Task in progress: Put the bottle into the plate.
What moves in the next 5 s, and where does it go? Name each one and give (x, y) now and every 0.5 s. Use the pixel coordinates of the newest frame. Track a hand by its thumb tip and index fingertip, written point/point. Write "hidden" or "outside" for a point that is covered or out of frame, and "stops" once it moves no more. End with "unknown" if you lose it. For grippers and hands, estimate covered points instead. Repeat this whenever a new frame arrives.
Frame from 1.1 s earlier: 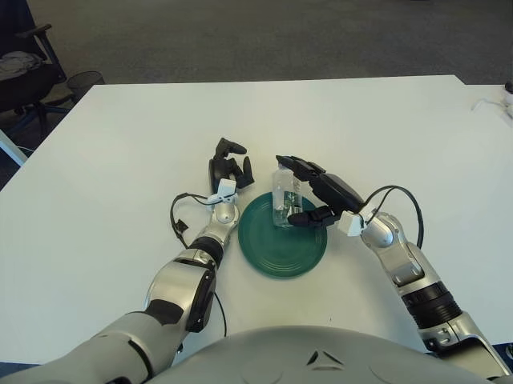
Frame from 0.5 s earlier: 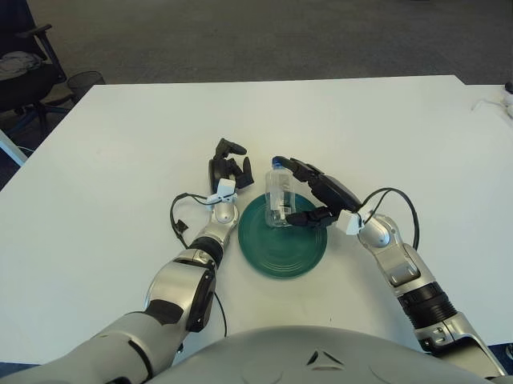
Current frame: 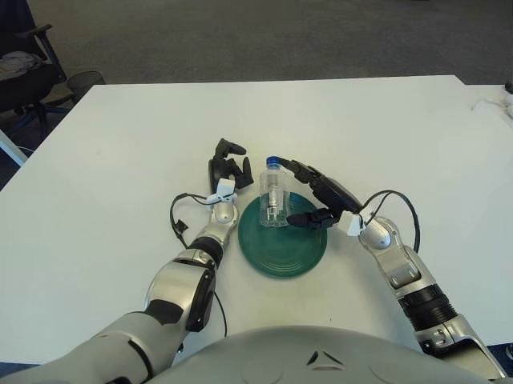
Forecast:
clear plastic bottle with blue cap: (274, 194) (274, 200) (274, 208) (275, 215) stops
left robot hand: (246, 158)/(245, 152) (246, 158)/(245, 152) (246, 158)/(245, 152) (246, 158)/(245, 152) (246, 158)/(245, 152) (246, 158)/(245, 152) (246, 158)/(245, 152) (246, 158)/(245, 152) (246, 158)/(245, 152) (246, 162)/(246, 156) (247, 170)/(247, 164)
right robot hand: (287, 219)/(278, 159) (293, 232)/(282, 172) (294, 237)/(282, 177) (296, 241)/(281, 181) (305, 232)/(293, 173) (315, 220)/(307, 162) (325, 207)/(321, 150) (327, 198)/(328, 142) (329, 189)/(336, 134) (330, 184)/(340, 137) (332, 182)/(341, 149)

